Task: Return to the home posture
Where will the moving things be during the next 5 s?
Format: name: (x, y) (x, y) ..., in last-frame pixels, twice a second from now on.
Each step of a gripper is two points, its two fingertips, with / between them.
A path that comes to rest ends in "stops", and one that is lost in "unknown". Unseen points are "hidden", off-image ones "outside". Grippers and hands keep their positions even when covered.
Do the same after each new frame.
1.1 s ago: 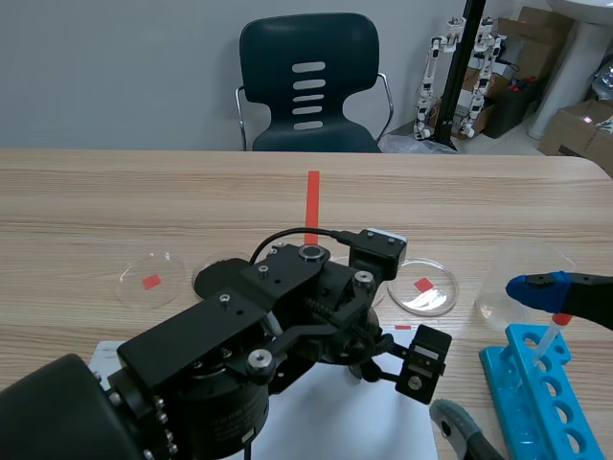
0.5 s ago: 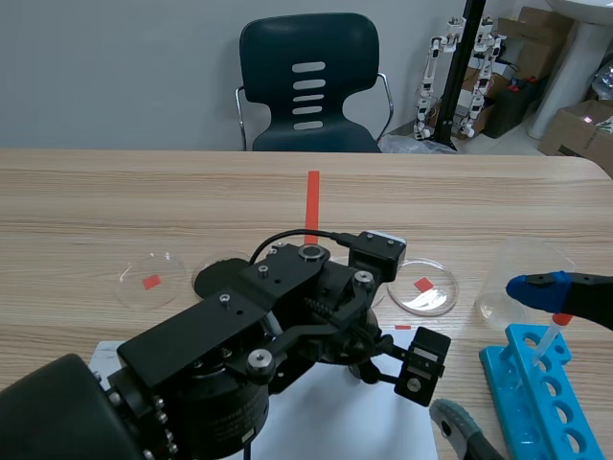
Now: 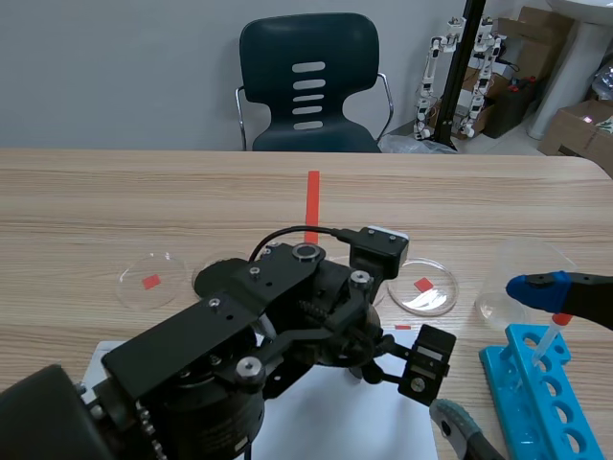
robot's left gripper: (333, 329)/(410, 360) (284, 311)/(363, 348) (139, 279)/(215, 322) (39, 247)/(127, 303) (38, 249)/(125, 322) (51, 263)/(133, 335) stops

